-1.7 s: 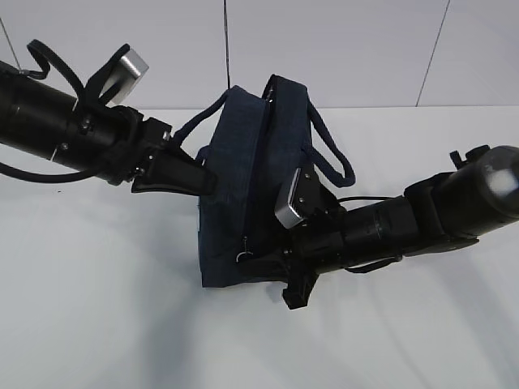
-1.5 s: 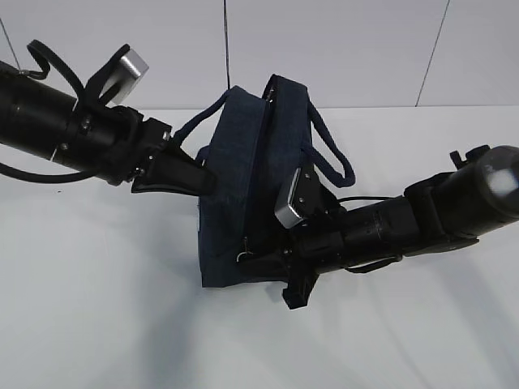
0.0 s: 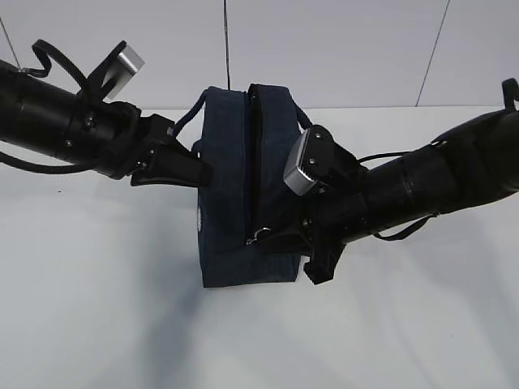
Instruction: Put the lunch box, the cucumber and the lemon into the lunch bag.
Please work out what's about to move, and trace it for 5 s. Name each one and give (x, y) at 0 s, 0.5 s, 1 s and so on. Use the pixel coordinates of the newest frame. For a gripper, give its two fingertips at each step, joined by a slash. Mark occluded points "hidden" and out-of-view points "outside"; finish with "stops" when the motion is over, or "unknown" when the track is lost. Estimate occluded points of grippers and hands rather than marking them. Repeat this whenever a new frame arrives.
robot's right gripper: (258, 246)/(258, 246) (256, 237)/(256, 237) (250, 233)/(250, 233) (242, 214)/(242, 214) (237, 177)/(237, 177) (238, 136)/(238, 136) (238, 112)/(238, 112) (247, 86)/(247, 86) (238, 81)/(238, 81) (249, 76)/(249, 76) (255, 67)/(255, 67)

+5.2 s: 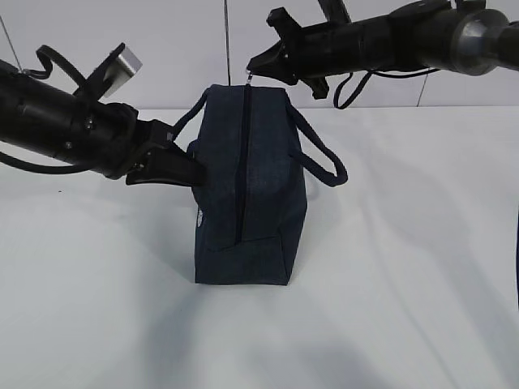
dark blue lunch bag: (248, 185) (247, 187) (229, 170) (209, 158) (205, 158) (207, 161) (207, 161) (208, 162) (207, 164) (207, 163) (208, 159)
robot's left gripper: (228, 186)/(228, 186) (225, 189)/(225, 189) (205, 172)/(205, 172) (150, 125)/(150, 125) (159, 145)/(159, 145) (160, 146)/(160, 146) (160, 147)/(160, 147) (160, 147)/(160, 147) (161, 148)/(161, 148) (161, 137)/(164, 137) (166, 127)/(171, 128)
robot's right gripper: (253, 65)/(253, 65) (257, 90)/(257, 90) (274, 89)/(274, 89) (284, 69)/(284, 69) (283, 63)/(283, 64) (278, 89)/(278, 89) (287, 82)/(287, 82) (300, 92)/(300, 92) (308, 108)/(308, 108) (297, 120)/(297, 120) (288, 128)/(288, 128)

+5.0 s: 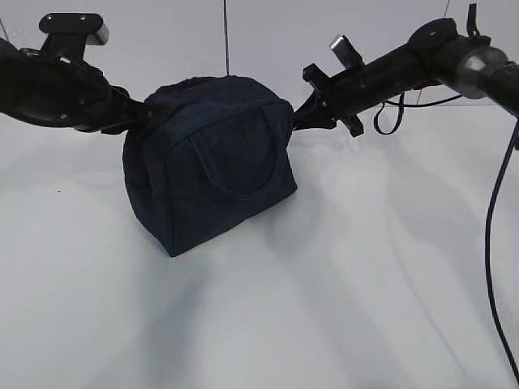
robot's left gripper: (166, 127)/(171, 128) (168, 131)/(173, 131) (159, 122)/(164, 122) (130, 98)/(136, 98) (151, 117)/(157, 117) (152, 114)/(159, 116) (150, 118)/(156, 123) (115, 76)/(119, 85) (79, 23)/(87, 32) outside outside
robot's right gripper: (288, 128)/(288, 128) (289, 147)/(289, 147) (294, 133)/(294, 133) (286, 121)/(286, 121) (287, 109)/(291, 110) (291, 96)/(303, 105) (316, 72)/(327, 79) (382, 70)/(396, 69) outside outside outside

